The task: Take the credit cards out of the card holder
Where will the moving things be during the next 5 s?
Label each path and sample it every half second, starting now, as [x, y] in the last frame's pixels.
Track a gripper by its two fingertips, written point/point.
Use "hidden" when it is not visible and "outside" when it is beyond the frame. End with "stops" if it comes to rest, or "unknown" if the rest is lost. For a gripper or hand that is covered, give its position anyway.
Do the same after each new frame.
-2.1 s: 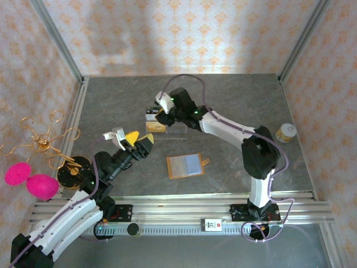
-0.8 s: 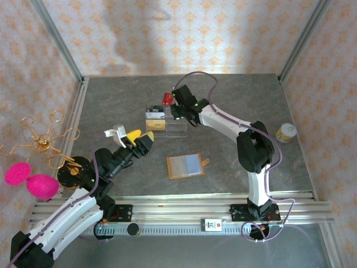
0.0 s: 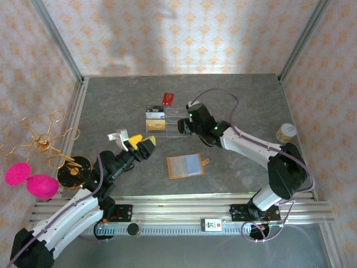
robot's left gripper: [142, 135]/[153, 137] [143, 143]/[154, 142] [136, 130]/[148, 126] [137, 132]/[149, 129] [138, 135]/[150, 132] [138, 136]/[149, 133] [138, 137]/[149, 134] [137, 133]/[148, 130] [136, 134]/[149, 131] stops
robot's right gripper: [181, 124]/[191, 122] [174, 150]/[184, 146] [185, 102]/[196, 102] [166, 92]/[172, 92] [161, 99]/[166, 100] [178, 105]/[184, 106] [183, 107]/[191, 107] [190, 100]/[199, 101] [185, 126]/[194, 127] [183, 128]/[191, 130] [185, 127]/[188, 127]

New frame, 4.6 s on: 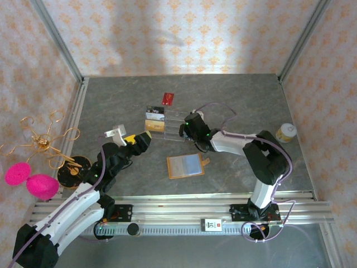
red credit card: [168, 99] [168, 99] [168, 99] [168, 99] [168, 99] [168, 99] [168, 99] [168, 99] [168, 99] [168, 99] [164, 105]
clear acrylic card stand: [166, 124] [171, 124] [177, 124] [182, 124] [182, 124] [182, 124] [186, 123] [191, 121] [194, 122] [197, 122] [197, 122]
black VIP card: [156, 111] [161, 111] [166, 111] [171, 112] [171, 112] [171, 112] [176, 110] [181, 108] [185, 108] [188, 108] [188, 108]
white card: [155, 117] [160, 118] [166, 118] [171, 118] [171, 118] [171, 118] [176, 116] [181, 114] [184, 114] [187, 115] [187, 115]
gold card: [155, 126] [161, 126] [166, 126] [172, 127] [172, 127] [172, 127] [176, 125] [180, 123] [183, 123] [186, 123] [186, 123]
robot's left gripper: [135, 135]/[148, 132] [134, 135]/[147, 132] [135, 136]/[148, 133] [141, 129]/[153, 126] [148, 107]/[160, 104] [147, 112]/[159, 110] [147, 113]/[159, 111] [147, 111]/[160, 109] [152, 102]/[164, 100] [161, 91]/[172, 90] [158, 95]/[166, 96]
robot's right gripper: [183, 129]/[190, 130] [188, 126]/[188, 126] [203, 125]/[203, 125] [213, 126]/[213, 126] [207, 119]/[214, 121] [200, 117]/[208, 119] [202, 114]/[205, 115] [210, 116]/[211, 116] [215, 114]/[223, 116] [218, 108]/[226, 110] [218, 108]/[226, 110]

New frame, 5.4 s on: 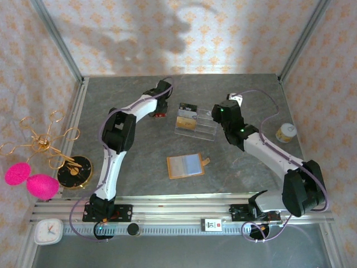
red credit card: [161, 110] [158, 137] [158, 160] [158, 169] [158, 171] [159, 176] [162, 185] [166, 189] stops
robot's left gripper: [153, 107]/[159, 108] [152, 133]/[158, 134] [152, 157]/[158, 158] [151, 171]/[157, 171] [145, 169]/[153, 168] [142, 165]/[152, 164] [142, 164]/[153, 164] [147, 166]/[157, 167] [149, 169]/[160, 170] [153, 173]/[163, 174] [157, 177]/[167, 179]
robot's right gripper: [218, 107]/[225, 109] [211, 114]/[218, 116] [206, 126]/[213, 127] [185, 161]/[192, 159] [164, 165]/[164, 165] [159, 167]/[159, 167] [164, 182]/[164, 182] [165, 183]/[169, 180] [170, 191]/[177, 185] stops

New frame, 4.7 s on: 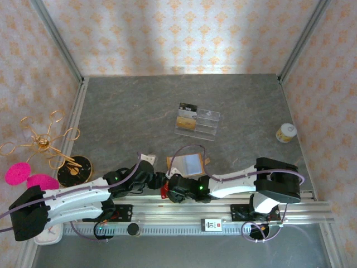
robot's left gripper: [155, 175]/[165, 177] [157, 177]/[167, 179] [156, 173]/[166, 174] [156, 173]/[166, 174] [156, 173]/[166, 174] [156, 172]/[166, 173] [156, 172]/[165, 172] [156, 172]/[165, 173] [156, 174]/[166, 175] [157, 181]/[167, 182] [160, 183]/[166, 184]
robot's right gripper: [170, 192]/[177, 186] [171, 193]/[178, 187] [176, 189]/[180, 185] [175, 199]/[175, 199] [173, 190]/[173, 190] [177, 179]/[177, 179] [177, 174]/[177, 174] [171, 192]/[171, 192] [172, 196]/[172, 196] stops

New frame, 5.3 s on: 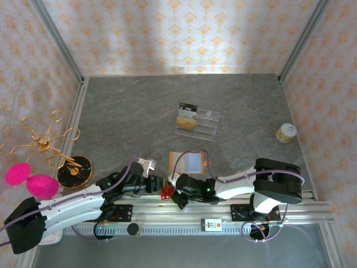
red credit card: [166, 189] [168, 189] [174, 179] [176, 174] [177, 163] [177, 148] [175, 147] [174, 142] stops
robot's left gripper: [163, 182]/[165, 182] [165, 180]/[165, 180] [170, 171]/[170, 171] [174, 168]/[175, 169] [167, 152]/[170, 158] [165, 150]/[166, 153] [167, 151]/[167, 151] [167, 146]/[167, 146] stops
robot's right gripper: [172, 196]/[172, 196] [172, 191]/[174, 189] [177, 173]/[183, 167] [177, 175]/[178, 175] [178, 151]/[178, 151] [179, 145]/[179, 145] [176, 144]/[176, 144] [183, 130]/[191, 129] [219, 116]/[228, 121] [217, 114]/[224, 117] [215, 115]/[217, 115]

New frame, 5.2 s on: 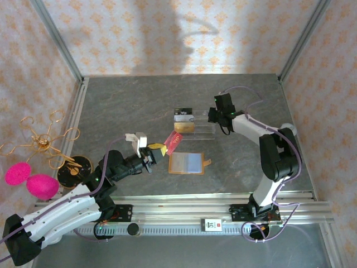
red credit card: [172, 143] [174, 141] [187, 128] [199, 118] [201, 123] [199, 125] [198, 127] stops
clear acrylic card stand: [195, 125] [187, 126] stops
black VIP card: [184, 112] [175, 114] hidden hidden hidden hidden hidden hidden hidden [175, 114] [175, 114]
white card: [184, 119] [175, 121] hidden hidden hidden hidden hidden hidden hidden [175, 121] [175, 121]
gold card: [184, 127] [176, 130] stops
robot's left gripper: [165, 146]/[166, 146] [167, 146]/[167, 146] [179, 126]/[179, 126] [195, 120]/[195, 120] [197, 124]/[197, 124] [196, 123]/[196, 123] [195, 123]/[195, 125] [190, 109]/[194, 114] [167, 124]/[173, 127] [155, 135]/[161, 136] [164, 151]/[165, 151]
robot's right gripper: [213, 115]/[214, 115] [201, 114]/[208, 115] [221, 115]/[229, 117] [229, 115]/[236, 118] [229, 115]/[236, 119] [228, 116]/[235, 119] [227, 116]/[234, 119] [214, 122]/[222, 124] [180, 166]/[188, 162] [174, 161]/[181, 158] [181, 159]/[181, 159]

